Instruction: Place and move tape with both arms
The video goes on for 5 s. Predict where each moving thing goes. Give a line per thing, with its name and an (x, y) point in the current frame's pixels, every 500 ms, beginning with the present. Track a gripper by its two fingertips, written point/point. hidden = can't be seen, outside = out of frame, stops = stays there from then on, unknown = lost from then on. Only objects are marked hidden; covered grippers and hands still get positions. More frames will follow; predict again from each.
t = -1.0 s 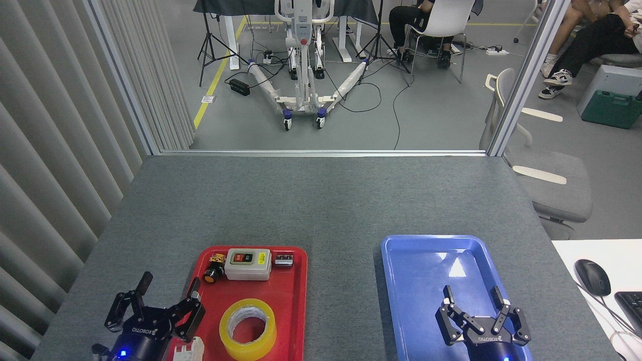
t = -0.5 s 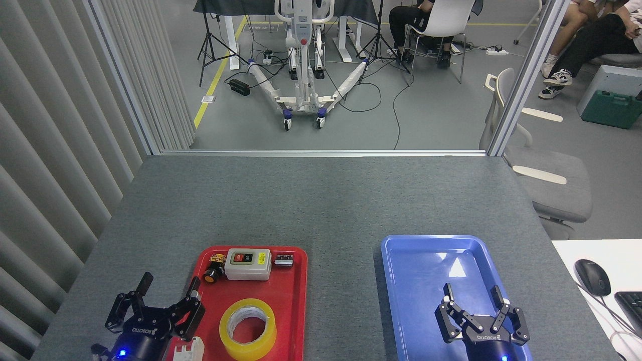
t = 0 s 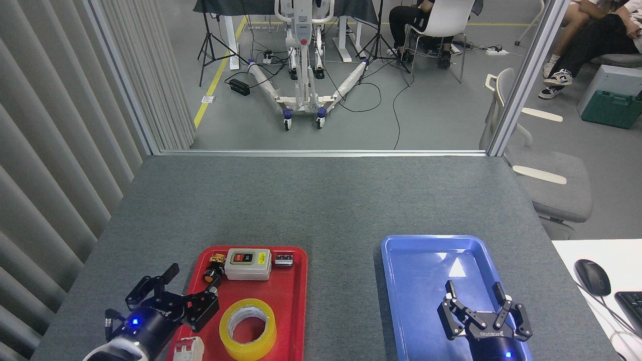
yellow tape roll: (248, 329) (248, 329) (248, 329) (248, 329) (274, 313) (321, 292) (327, 294) (329, 303) (345, 301) (409, 286) (459, 294)
robot's left gripper: (182, 267)/(220, 278) (213, 276)/(245, 297) (218, 291)/(247, 313) (229, 315)/(229, 315) (264, 290)/(264, 290) (314, 283)/(314, 283) (319, 285)/(319, 285) (322, 290)/(322, 290) (304, 284)/(314, 295) (220, 267)/(248, 275) (189, 273)/(229, 282)
robot's right gripper: (495, 282)/(451, 281) (506, 282)/(462, 279) (506, 282)/(462, 280) (506, 286)/(462, 284) (502, 284)/(459, 283) (457, 279)/(420, 296) (359, 308)/(334, 355) (310, 326)/(307, 331) (314, 323)/(314, 323) (387, 288)/(387, 288) (439, 294)/(439, 294)

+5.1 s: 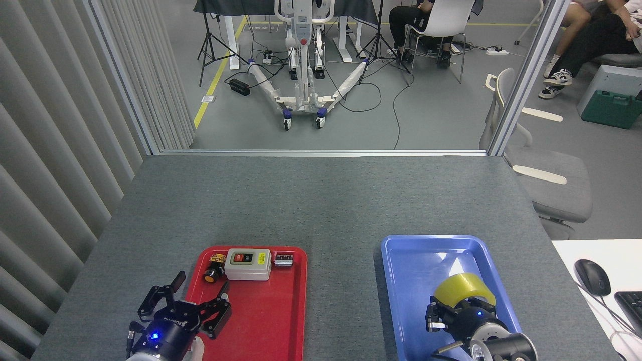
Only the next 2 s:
yellow tape roll: (464, 296) (467, 300) (443, 293) stops
robot's left gripper: (185, 271)/(226, 280) (173, 268)/(215, 277) (173, 267)/(214, 274) (169, 263)/(210, 270) (163, 263)/(204, 269)
robot's right gripper: (438, 300)/(438, 300) (477, 306)/(436, 305) (495, 272)/(453, 271) (503, 277)/(459, 278) (507, 285)/(463, 284)

